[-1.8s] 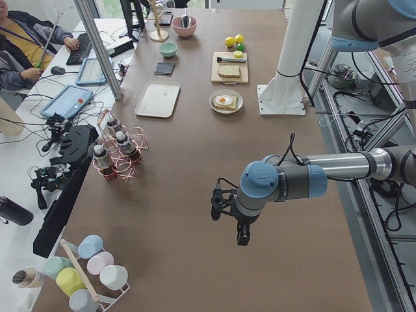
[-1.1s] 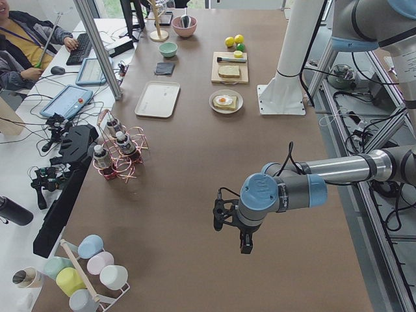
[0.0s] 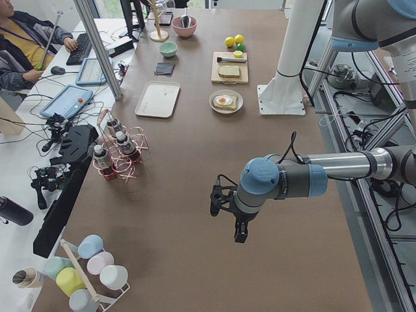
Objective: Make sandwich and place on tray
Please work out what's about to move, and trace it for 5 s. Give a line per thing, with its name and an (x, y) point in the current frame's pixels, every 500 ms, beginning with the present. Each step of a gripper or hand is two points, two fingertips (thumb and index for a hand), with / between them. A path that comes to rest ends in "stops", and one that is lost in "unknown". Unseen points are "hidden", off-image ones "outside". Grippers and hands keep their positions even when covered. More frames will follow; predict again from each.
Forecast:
reacher stick with green handle: (49, 40) (46, 37) (43, 34) stops
robot's left gripper: (237, 237)/(239, 211) (236, 241)/(238, 215) (237, 243)/(239, 217) (234, 243)/(236, 217) (232, 242)/(235, 216) (231, 241)/(233, 215) stops
robot's right gripper: (217, 8)/(215, 3) (215, 14)/(213, 10) (214, 26)/(213, 22) (214, 39)/(214, 36) (217, 51)/(216, 47) (223, 64)/(222, 60) (229, 70)/(229, 66) (231, 71)/(231, 67) stops

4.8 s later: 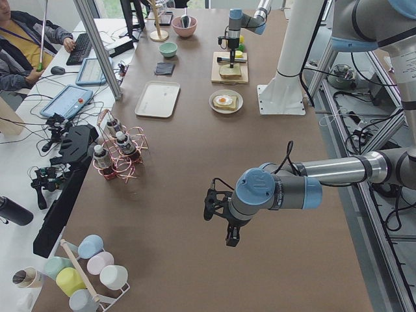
plain bread slice: (230, 71) (230, 77) (230, 84) (229, 91) (228, 94) (226, 97) stops
reacher stick with green handle: (44, 33) (43, 33) (42, 32) (41, 31) (35, 35) (29, 38) (29, 35) (30, 31) (32, 26) (28, 22) (25, 21)
human hand on the left: (38, 68)/(43, 72) (37, 67)/(42, 71) (36, 66)/(40, 70) (35, 66)/(39, 69) (35, 59)/(39, 62) (35, 51)/(39, 55) (34, 50)/(39, 54) (34, 51)/(39, 55) (34, 52)/(39, 56) (34, 50)/(39, 55) (32, 45)/(37, 49)
human hand on the right: (69, 51)/(75, 49) (59, 48)/(61, 45) (49, 44)/(48, 40) (38, 40)/(35, 36) (36, 39)/(32, 35) (34, 38)/(29, 34) (33, 35)/(28, 33) (33, 32)/(28, 31) (33, 29)/(28, 30) (27, 23)/(22, 21) (23, 18)/(19, 15)
robot's left gripper: (229, 239)/(232, 213) (229, 240)/(232, 214) (230, 241)/(233, 215) (230, 241)/(233, 215) (230, 241)/(233, 215) (230, 241)/(233, 215) (230, 240)/(232, 215) (227, 234)/(229, 208) (214, 204)/(215, 181) (209, 165)/(210, 145) (214, 138)/(214, 121)
robot's right gripper: (232, 70)/(232, 70) (231, 72)/(231, 72) (233, 80)/(233, 79) (232, 89)/(232, 89) (229, 95)/(229, 95) (228, 96)/(229, 96) (228, 97)/(228, 96) (225, 95)/(226, 90) (216, 85)/(218, 81) (210, 70)/(211, 66) (208, 59)/(208, 55)

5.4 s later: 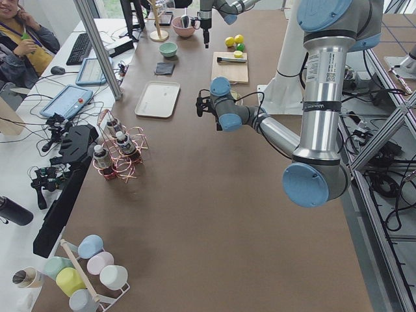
plain bread slice: (226, 98) (226, 98) (226, 98) (226, 98) (226, 98) (226, 98) (225, 98) (221, 97) (216, 96) (197, 96) (177, 96)
round white plate: (226, 101) (226, 101) (226, 101) (226, 101) (226, 101) (226, 101) (225, 101) (221, 100) (217, 98) (197, 98) (178, 99)
bread slice with fried egg: hidden (225, 102) (225, 102) (225, 102) (225, 102) (225, 102) (224, 102) (220, 100) (216, 99) (197, 99) (177, 99)
reacher stick with green handle: (23, 21) (23, 20) (26, 20) (28, 21) (31, 22) (29, 18) (26, 15) (29, 16) (32, 17) (30, 23) (28, 30)
human hand on the left: (31, 40)/(36, 44) (32, 41)/(36, 45) (32, 44)/(36, 48) (32, 47)/(36, 51) (32, 50)/(36, 54) (30, 47)/(35, 50) (29, 43)/(34, 46) (31, 44)/(36, 47) (34, 45)/(39, 48) (31, 35)/(36, 38) (28, 26)/(34, 29)
human hand on the right: (21, 16)/(18, 11) (21, 16)/(18, 11) (23, 17)/(20, 13) (26, 19)/(22, 15) (28, 20)/(23, 17) (32, 21)/(27, 16) (35, 21)/(31, 14) (32, 21)/(27, 16) (29, 21)/(23, 18) stops
robot's left gripper: (219, 129)/(218, 113) (227, 115)/(226, 102) (231, 115)/(231, 102) (225, 119)/(226, 107) (225, 119)/(226, 111) (225, 118)/(225, 113) (226, 115)/(226, 114) (223, 110)/(223, 110) (217, 110)/(217, 109) (202, 108)/(202, 107) (182, 107)/(182, 107)
robot's right gripper: (208, 51)/(207, 46) (209, 42)/(208, 38) (214, 34)/(212, 29) (217, 30)/(215, 25) (217, 29)/(215, 25) (217, 29)/(215, 25) stops

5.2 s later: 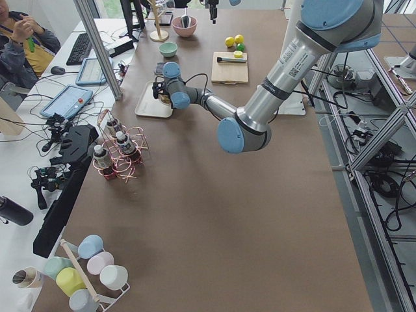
plain bread slice: (169, 96) (163, 95) (158, 95) stops
round white plate: (170, 99) (164, 99) (158, 98) stops
bread slice with fried egg: (169, 99) (163, 99) (158, 99) stops
reacher stick with green handle: (27, 33) (30, 26) (33, 19) (32, 21) (32, 25) (31, 26) (32, 24) (33, 21) (34, 19) (33, 19) (27, 19)
human hand on the left: (27, 21)/(32, 25) (30, 33)/(36, 36) (33, 44)/(39, 46) (33, 43)/(38, 47) (32, 41)/(37, 46) (32, 40)/(37, 46) (34, 43)/(39, 48) (37, 47)/(41, 50) (39, 49)/(43, 51) (38, 49)/(42, 51) (32, 49)/(37, 52)
robot's left gripper: (175, 107)/(175, 107) (164, 109)/(164, 108) (159, 110)/(159, 109) (157, 110)/(157, 109) (158, 110)/(159, 100) (174, 115)/(175, 102) (189, 126)/(192, 112) (190, 152)/(197, 138) (201, 185)/(209, 168) (219, 206)/(225, 187) (222, 215)/(227, 194)
robot's right gripper: (215, 26)/(213, 22) (215, 26)/(213, 22) (215, 26)/(213, 22) (215, 26)/(213, 22) (215, 26)/(213, 23) (215, 28)/(212, 24) (215, 27)/(212, 23) (216, 27)/(213, 22) (217, 22)/(214, 17) (220, 17)/(218, 12) (220, 15)/(218, 10)

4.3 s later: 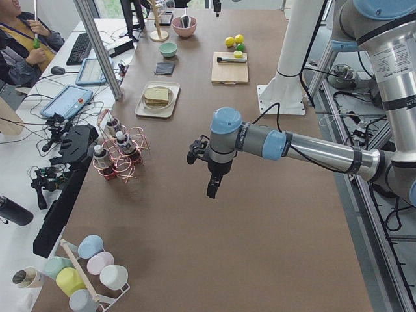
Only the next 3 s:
reacher stick with green handle: (36, 19) (29, 19) (23, 19) (20, 19) (17, 20) stops
human hand on the left: (40, 49)/(44, 51) (35, 49)/(39, 52) (29, 49)/(34, 52) (26, 49)/(30, 52) stops
human hand on the right: (32, 24)/(27, 21) (26, 25)/(21, 22) (20, 26)/(15, 23) (34, 36)/(33, 31) (68, 45)/(75, 40) stops
robot's left gripper: (212, 198)/(220, 179) (222, 213)/(227, 193) (221, 214)/(226, 193) stops

